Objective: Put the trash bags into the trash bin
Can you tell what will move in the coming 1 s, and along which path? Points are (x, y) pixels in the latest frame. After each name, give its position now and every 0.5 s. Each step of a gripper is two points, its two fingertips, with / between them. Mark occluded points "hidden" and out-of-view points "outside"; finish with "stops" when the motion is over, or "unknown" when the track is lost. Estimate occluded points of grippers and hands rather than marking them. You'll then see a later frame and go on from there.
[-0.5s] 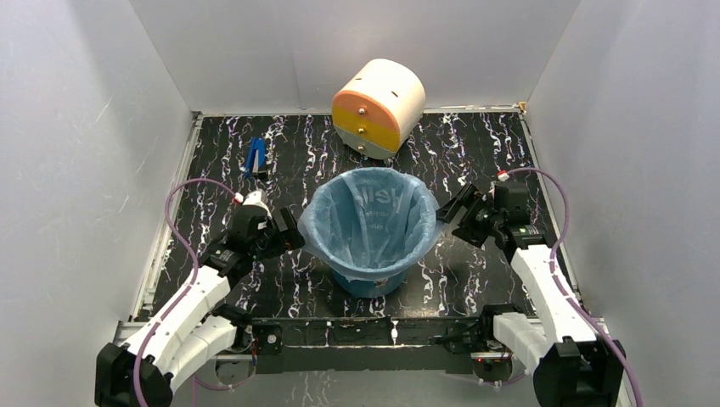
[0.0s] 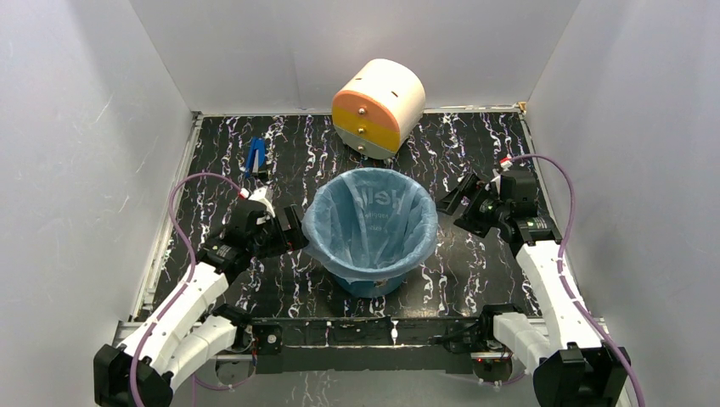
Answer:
robot's left gripper: (281, 245)/(310, 237) (257, 242)/(289, 229) (220, 213)/(257, 198)
robot's right gripper: (434, 206)/(454, 221) (437, 207)/(458, 222) (454, 179)/(483, 186)

